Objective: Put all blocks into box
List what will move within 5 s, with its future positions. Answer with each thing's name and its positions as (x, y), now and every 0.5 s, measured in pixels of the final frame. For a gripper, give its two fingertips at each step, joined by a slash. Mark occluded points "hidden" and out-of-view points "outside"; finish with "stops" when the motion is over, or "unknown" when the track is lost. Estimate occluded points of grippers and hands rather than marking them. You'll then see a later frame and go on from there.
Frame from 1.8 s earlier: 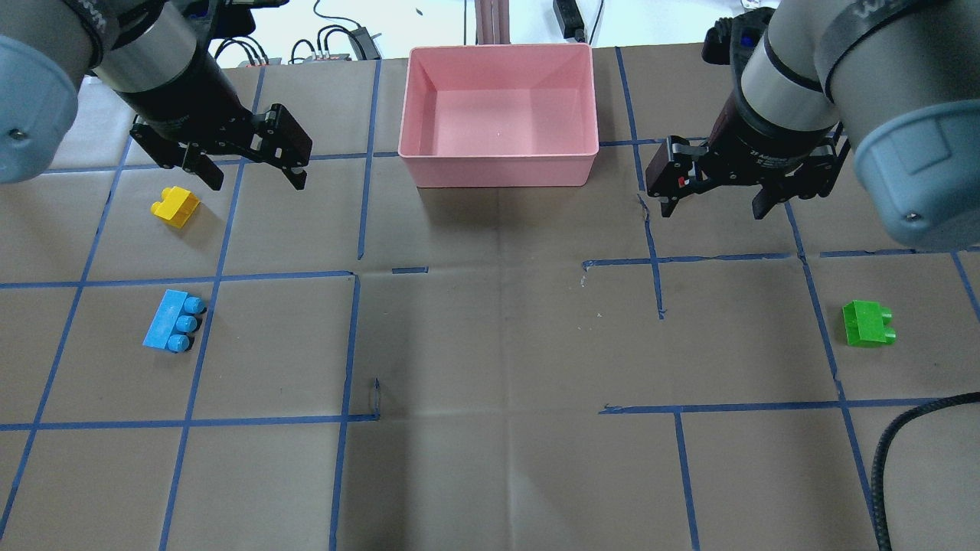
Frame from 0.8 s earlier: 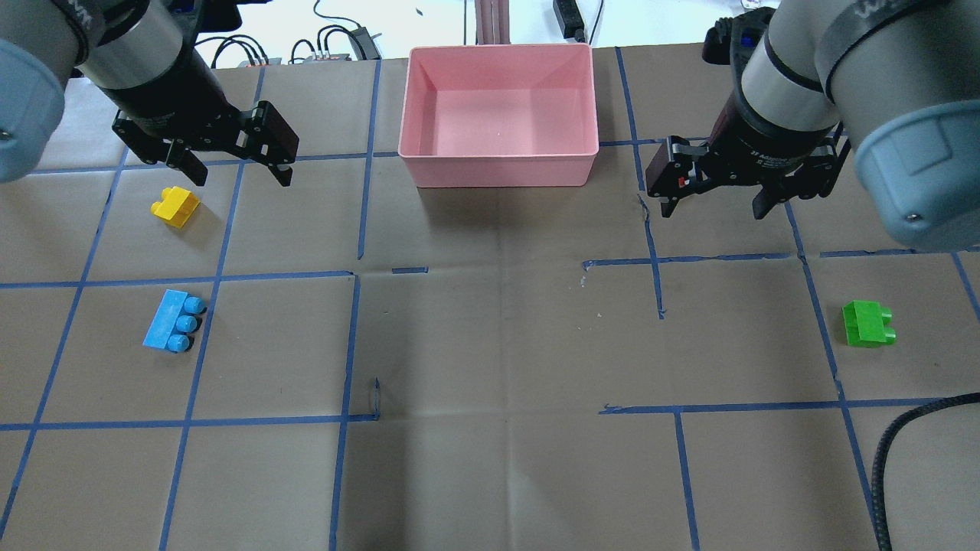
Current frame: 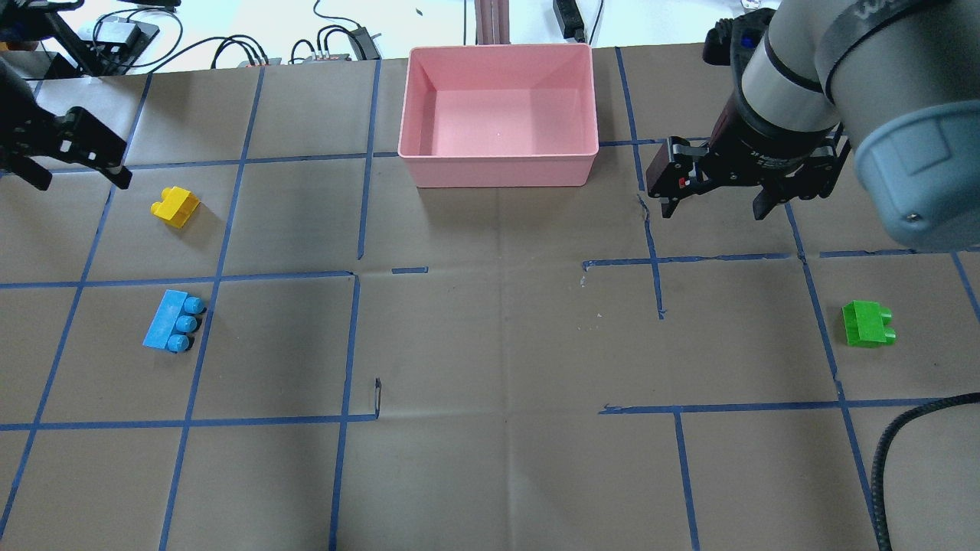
blue block: (175, 320) (175, 320) (175, 320) (175, 320) (175, 320) (175, 320) (175, 320) (175, 320) (175, 320) (170, 318) (139, 286)
robot's left gripper: (56, 186)/(129, 184) outside/(51, 243) (64, 281)/(111, 294) (100, 297)/(145, 313) (128, 287)/(173, 301) (148, 293)/(191, 307) (155, 303)/(198, 317) (161, 309)/(202, 322) (167, 312)/(200, 323) (166, 310)/(194, 319) (135, 280)/(166, 289)
robot's right gripper: (666, 211)/(750, 213) (681, 210)/(763, 209) (776, 201)/(855, 191) (837, 199)/(910, 189) (833, 220)/(899, 211) (855, 263)/(914, 252) (857, 292)/(915, 285) (850, 310)/(907, 305) (843, 317)/(898, 313) (841, 325)/(896, 321) (839, 329)/(893, 326)

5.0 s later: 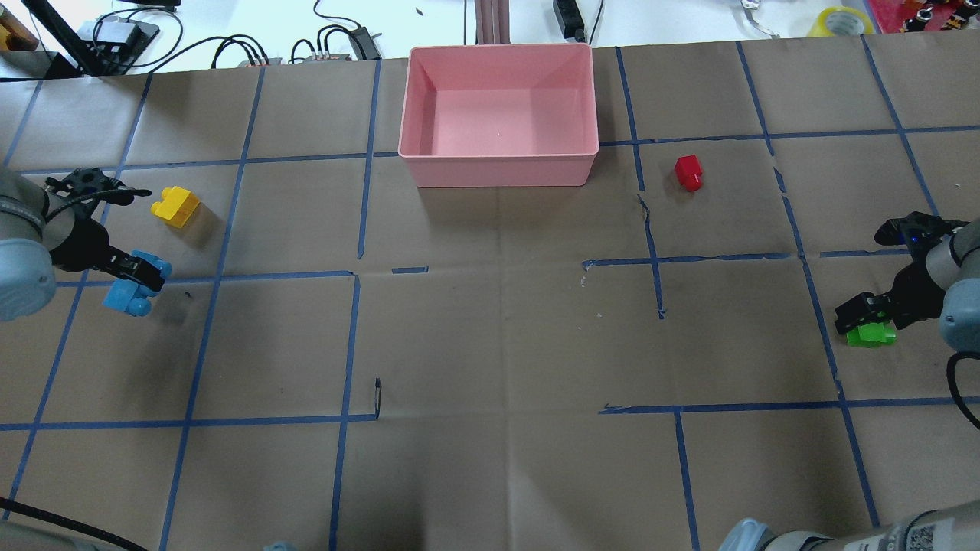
blue block: (136, 283) (88, 210) (205, 121) (359, 81) (438, 82) (456, 113) (458, 127) stops
green block: (868, 323) (865, 324) (870, 321) (908, 282) (941, 213) (929, 143) (828, 86) (689, 57) (577, 55) (521, 79) (521, 127)
robot's left gripper: (131, 276)/(162, 285) (83, 204)/(119, 207) (189, 119)/(228, 108) (357, 72)/(394, 54) (426, 80)/(458, 65) (427, 89)/(464, 76) (392, 60)/(446, 41) (267, 31)/(330, 15) (135, 53)/(196, 46) (62, 89)/(116, 95) (85, 119)/(126, 138)
robot's right gripper: (839, 330)/(893, 326) (845, 332)/(883, 330) (850, 328)/(886, 326) (884, 294)/(923, 291) (927, 221)/(970, 217) (916, 147)/(961, 144) (812, 82)/(852, 84) (660, 55)/(697, 64) (546, 48)/(580, 60) (497, 62)/(531, 75) (487, 56)/(538, 76)

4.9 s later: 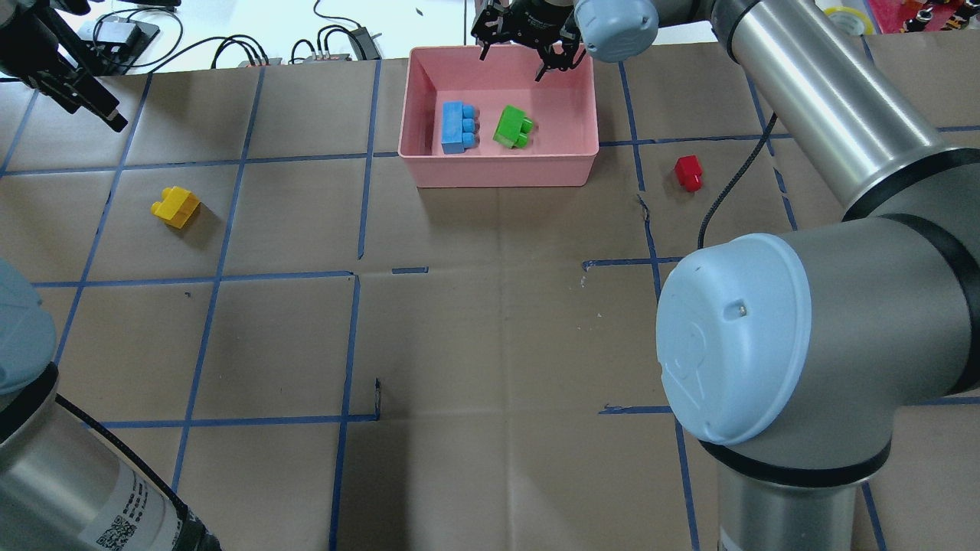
green block: (514, 127) (538, 126) (547, 126) stops
yellow block: (176, 207) (176, 207) (176, 207) (176, 207) (176, 207) (176, 207) (176, 207) (162, 189) (131, 135) (147, 84) (278, 58)
red block: (689, 173) (689, 173) (689, 173) (689, 173) (689, 173) (689, 173) (689, 173) (689, 173) (691, 170) (695, 161) (700, 134)
robot's left gripper: (77, 112)/(120, 128) (104, 150)/(141, 171) (139, 188)/(177, 207) (150, 201)/(188, 217) (147, 198)/(185, 212) (152, 198)/(189, 212) (161, 201)/(190, 211) (152, 186)/(177, 195) (98, 139)/(127, 142) (125, 86)/(160, 79) (276, 59)/(313, 45)
robot's right gripper: (485, 58)/(534, 77) (542, 48)/(596, 55) (638, 48)/(694, 40) (667, 111)/(716, 103) (681, 149)/(728, 140) (671, 162)/(717, 154) (663, 164)/(709, 156) (662, 175)/(704, 167) (671, 177)/(698, 172) (680, 166)/(698, 162) (688, 137)/(707, 134)

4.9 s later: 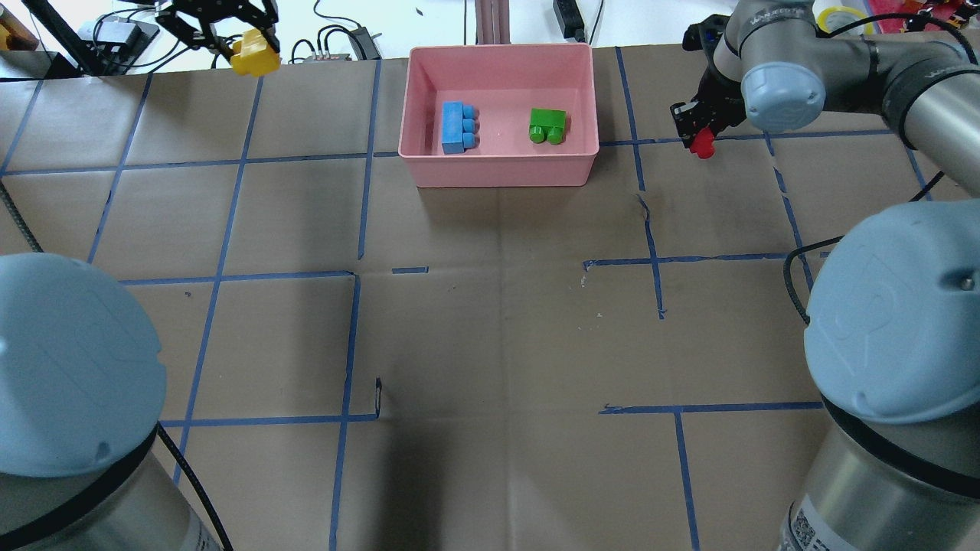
yellow block: (254, 54) (345, 70) (437, 85) (457, 126) stops
red block: (701, 142) (698, 110) (695, 79) (641, 63) (578, 67) (526, 75) (497, 107) (482, 139) stops
robot's left gripper: (236, 63)/(274, 50) (370, 68)/(405, 53) (419, 93)/(451, 80) (418, 93)/(462, 77) (374, 64)/(429, 46) (263, 79)/(326, 68) (214, 130)/(286, 127) (202, 139)/(277, 139) (203, 138)/(278, 138) (206, 138)/(281, 139) (222, 139)/(297, 142)
robot's right gripper: (686, 145)/(705, 142) (692, 120)/(712, 117) (676, 83)/(697, 82) (624, 64)/(643, 70) (563, 66)/(582, 75) (508, 76)/(531, 87) (490, 66)/(539, 90) (497, 68)/(550, 86) (531, 69)/(597, 75) (561, 95)/(643, 101) (583, 194)/(666, 198)

